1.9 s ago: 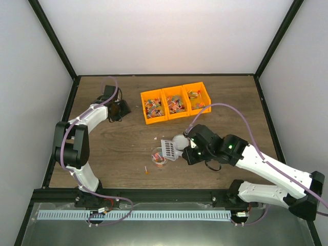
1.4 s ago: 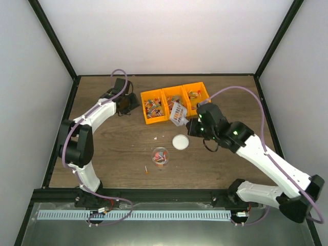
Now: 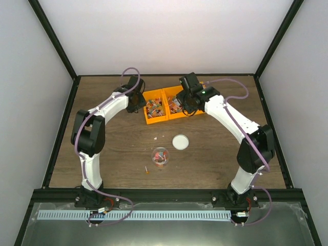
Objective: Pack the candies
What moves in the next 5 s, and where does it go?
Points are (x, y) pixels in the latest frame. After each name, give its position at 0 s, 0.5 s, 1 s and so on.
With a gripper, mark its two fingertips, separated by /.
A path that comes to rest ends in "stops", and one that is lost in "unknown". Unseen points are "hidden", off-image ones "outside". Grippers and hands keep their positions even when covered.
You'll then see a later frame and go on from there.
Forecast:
grey slotted scoop: (179, 103) (178, 106) (179, 107) (181, 105) (182, 98) (185, 101) (186, 102) (187, 100) (185, 116) (182, 132) (183, 142)
orange three-compartment candy bin: (176, 103) (176, 103) (177, 102) (177, 99) (177, 96) (179, 96) stops
robot's left gripper: (136, 107)/(142, 104) (142, 108)/(147, 106) (144, 110)/(146, 109) (147, 110)/(148, 109) (148, 105)/(149, 104) (150, 106)/(151, 105) (150, 106)/(152, 105) (150, 106)/(152, 106) (149, 108)/(154, 106) stops
robot's right gripper: (182, 101)/(183, 102) (179, 108)/(180, 109) (179, 109)/(180, 110) (182, 108)/(183, 110) (182, 100)/(183, 101) (186, 108)/(186, 109) (189, 108)/(190, 110) (192, 106)/(193, 108) (193, 123)/(193, 124) (193, 141)/(193, 141) (195, 152)/(196, 152)

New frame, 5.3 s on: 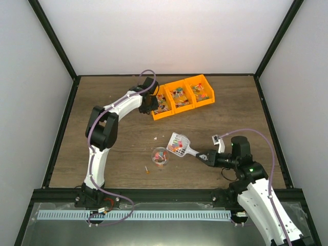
grey slotted scoop: (185, 148) (185, 149) (185, 148) (176, 154) (180, 151) (178, 152) (175, 145) (175, 136) (178, 132) (172, 107) (168, 96)
clear plastic jar: (160, 156) (160, 156) (160, 156) (161, 157) (166, 158) (167, 158) (166, 151) (166, 141) (169, 139) stops
robot's left gripper: (149, 109)/(154, 108) (148, 109)/(153, 107) (148, 110)/(153, 108) (148, 110)/(153, 108) (147, 110)/(152, 108) (147, 110)/(152, 108) (146, 110)/(151, 108) (146, 110)/(151, 107) (145, 109)/(150, 107) (140, 101)/(147, 98) (137, 92)/(142, 90)
robot's right gripper: (197, 156)/(197, 156) (195, 157)/(196, 157) (195, 155)/(196, 155) (186, 160)/(188, 159) (189, 156)/(190, 156) (187, 157)/(189, 157) (183, 152)/(185, 152) (180, 142)/(182, 142) (184, 138)/(185, 138) (176, 104)/(178, 104) (170, 102)/(172, 103)

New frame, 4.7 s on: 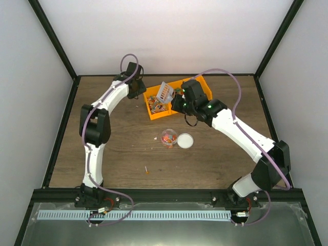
grey slotted scoop: (169, 95) (168, 97) (167, 99) (167, 101) (167, 104) (166, 108) (163, 115) (163, 116) (163, 116) (162, 114) (160, 111)
orange three-compartment candy bin: (178, 97) (178, 97) (178, 97) (178, 98) (177, 100) (177, 102) stops
robot's left gripper: (136, 93)/(142, 90) (136, 93)/(143, 90) (138, 93)/(144, 90) (140, 97)/(145, 94) (142, 97)/(144, 96) (142, 101)/(144, 101) stops
robot's right gripper: (172, 102)/(174, 102) (170, 101)/(172, 102) (171, 105)/(173, 105) (172, 106)/(174, 106) (173, 107)/(175, 108) (168, 114)/(169, 115) (163, 114)/(164, 115) (163, 114)/(164, 116) (159, 109)/(160, 111) (163, 118)/(164, 119) (160, 110)/(161, 111)

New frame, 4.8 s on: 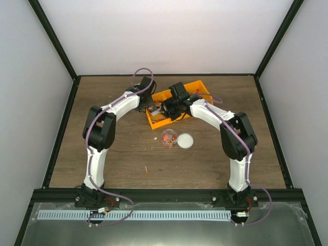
grey slotted scoop: (161, 110) (159, 112) (161, 111) (163, 112) (166, 116) (174, 120) (179, 123) (183, 126) (187, 125) (187, 135) (188, 140)
robot's right gripper: (162, 111)/(162, 113) (161, 115)/(162, 116) (164, 114)/(164, 116) (167, 117)/(167, 118) (171, 120)/(171, 122) (181, 129)/(181, 130) (190, 137)/(190, 137) (193, 137)/(193, 138) (196, 137)/(196, 137) (196, 147)/(196, 148) (197, 151)/(198, 151)

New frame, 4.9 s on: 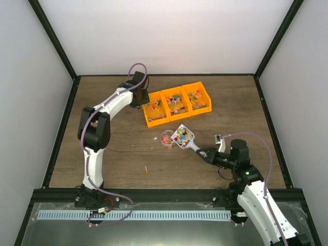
grey slotted scoop: (188, 140) (185, 139) (188, 138) (189, 137) (189, 136) (187, 135) (184, 136) (188, 130) (197, 120) (207, 110) (226, 114)
robot's left gripper: (138, 102)/(146, 100) (138, 102)/(146, 100) (138, 103)/(145, 101) (138, 104)/(145, 102) (137, 104)/(144, 102) (137, 104)/(144, 102) (137, 104)/(144, 102) (136, 104)/(143, 101) (135, 104)/(142, 101) (136, 106)/(143, 104) (137, 114)/(146, 111)
robot's right gripper: (197, 151)/(198, 152) (193, 149)/(194, 150) (195, 147)/(197, 147) (196, 146)/(197, 147) (197, 145)/(198, 145) (195, 143)/(197, 143) (190, 143)/(191, 143) (193, 137)/(194, 137) (197, 119)/(198, 120) (213, 120)/(214, 121) (230, 124)/(231, 125)

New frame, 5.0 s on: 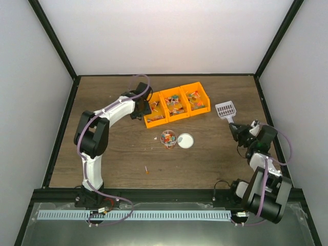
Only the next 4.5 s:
grey slotted scoop: (228, 115) (225, 123) (224, 128) (224, 132) stops
robot's left gripper: (137, 114)/(147, 111) (138, 120)/(147, 117) (140, 119)/(146, 117) (143, 115)/(145, 115) (144, 110)/(146, 110) (140, 110)/(145, 110) (128, 104)/(142, 104) (126, 107)/(140, 104) stops
robot's right gripper: (230, 124)/(231, 125) (229, 125)/(230, 132) (231, 127)/(235, 137) (229, 134)/(233, 145) (228, 135)/(233, 145) (228, 134)/(233, 145) (203, 133)/(214, 139) (191, 136)/(197, 138) (192, 138)/(195, 139) (193, 139)/(193, 139)

